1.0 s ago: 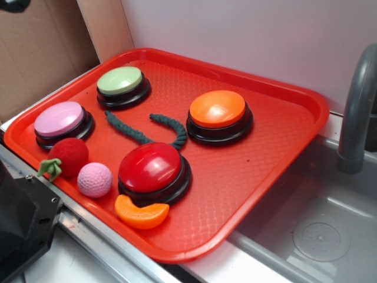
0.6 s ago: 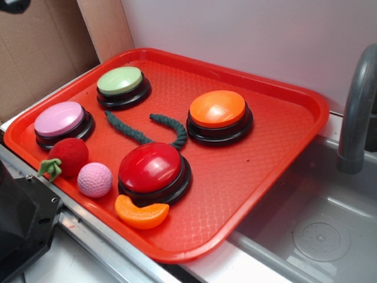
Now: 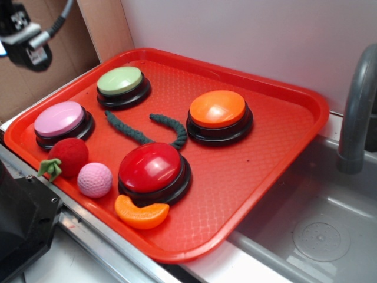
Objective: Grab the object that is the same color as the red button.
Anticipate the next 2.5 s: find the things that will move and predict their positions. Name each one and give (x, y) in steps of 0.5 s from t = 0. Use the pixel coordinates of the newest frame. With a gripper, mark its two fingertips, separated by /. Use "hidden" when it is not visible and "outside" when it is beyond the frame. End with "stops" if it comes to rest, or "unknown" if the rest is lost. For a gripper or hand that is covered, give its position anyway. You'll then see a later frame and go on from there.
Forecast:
red plush strawberry: (65, 159) (65, 159) (65, 159) (64, 159) (55, 159) (61, 99)
robot's right gripper: (10, 50)/(42, 59) (21, 103)/(56, 110) (32, 136)/(70, 143) (56, 153)/(90, 160) (57, 157)/(82, 160) (61, 107)/(83, 112)

